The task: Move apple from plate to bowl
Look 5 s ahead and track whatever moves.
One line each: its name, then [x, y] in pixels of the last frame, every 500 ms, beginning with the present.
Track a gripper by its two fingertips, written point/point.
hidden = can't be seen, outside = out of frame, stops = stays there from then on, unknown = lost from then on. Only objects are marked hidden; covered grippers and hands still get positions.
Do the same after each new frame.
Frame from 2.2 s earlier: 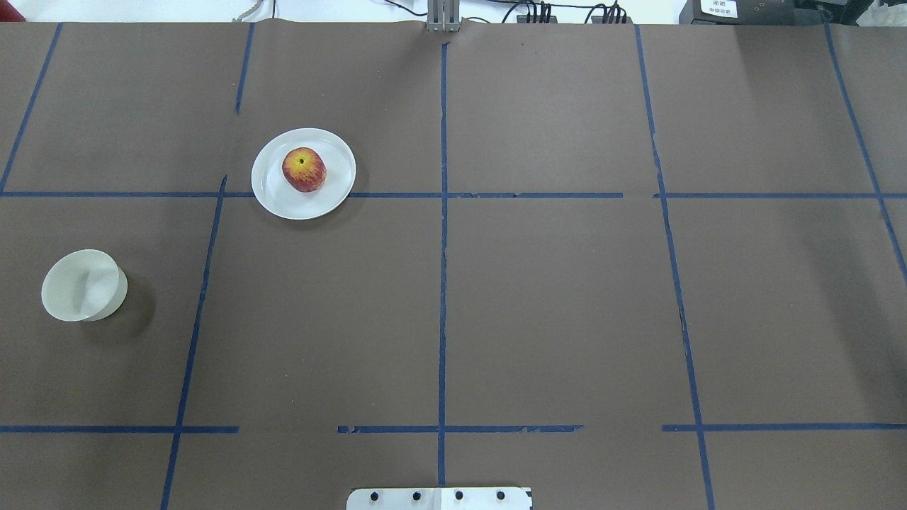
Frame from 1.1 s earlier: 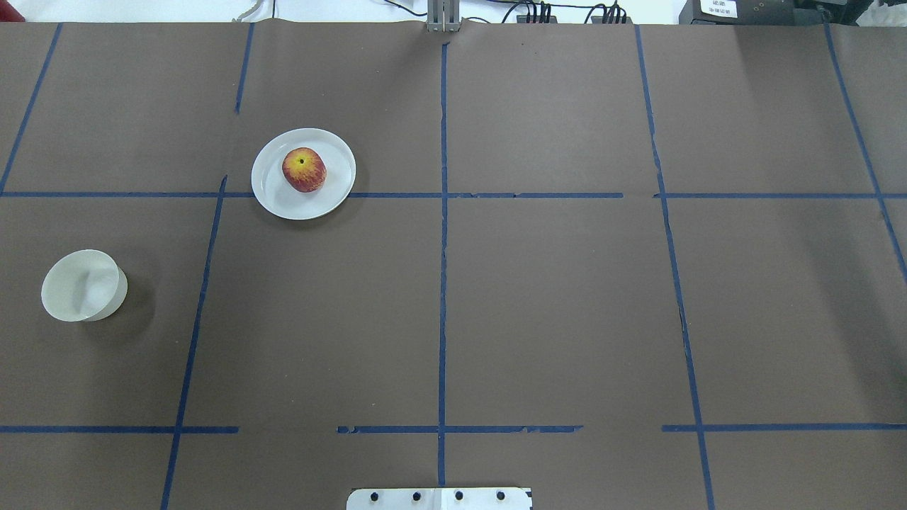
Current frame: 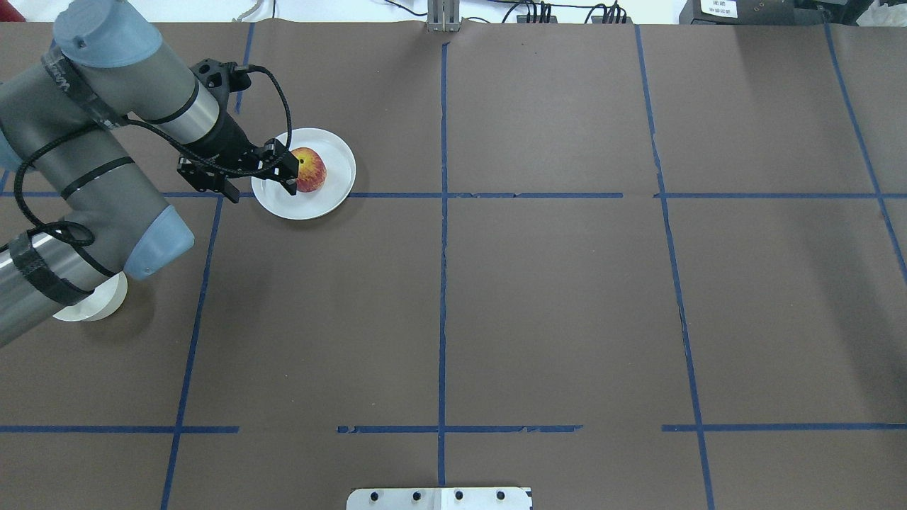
red-yellow apple: [303, 169] [303, 169] [303, 169] [303, 169] [304, 169] [305, 168] [277, 157] [186, 180] [100, 223] [45, 260] [51, 272]
robot's left gripper: [240, 196]/[293, 190] [267, 181]/[317, 173] [280, 165]/[327, 158] [282, 162]/[328, 156] [284, 171]/[330, 166] [291, 174]/[329, 171] [268, 154]/[304, 150] [165, 175]/[205, 177] [48, 220]/[91, 229] [32, 257]/[72, 264] [39, 270]/[77, 275]

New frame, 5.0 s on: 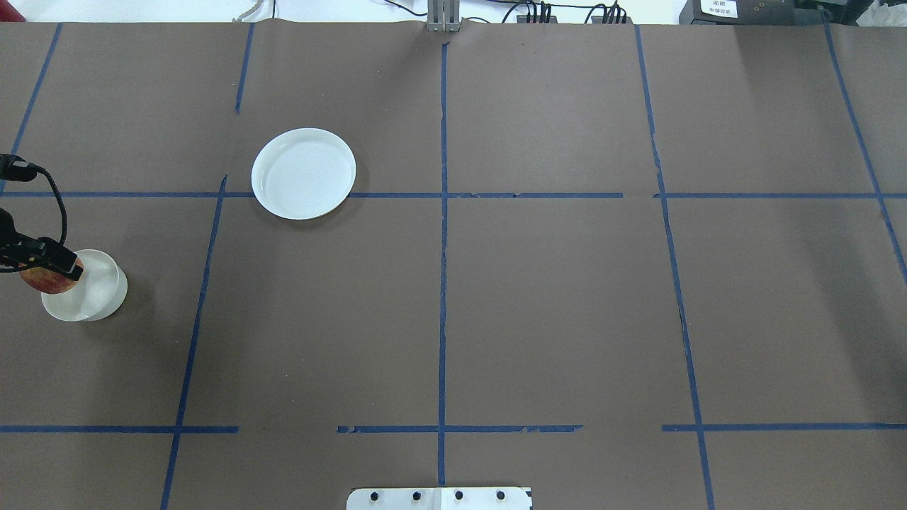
red-yellow apple: [51, 272] [55, 272] [67, 285] [75, 294] [83, 294] stops
robot's left gripper: [38, 270]/[77, 275] [42, 270]/[80, 275] [58, 285]/[93, 289] [66, 294]/[100, 298] [71, 291]/[105, 296] [65, 286]/[108, 293] [40, 281]/[87, 289] outside outside outside outside

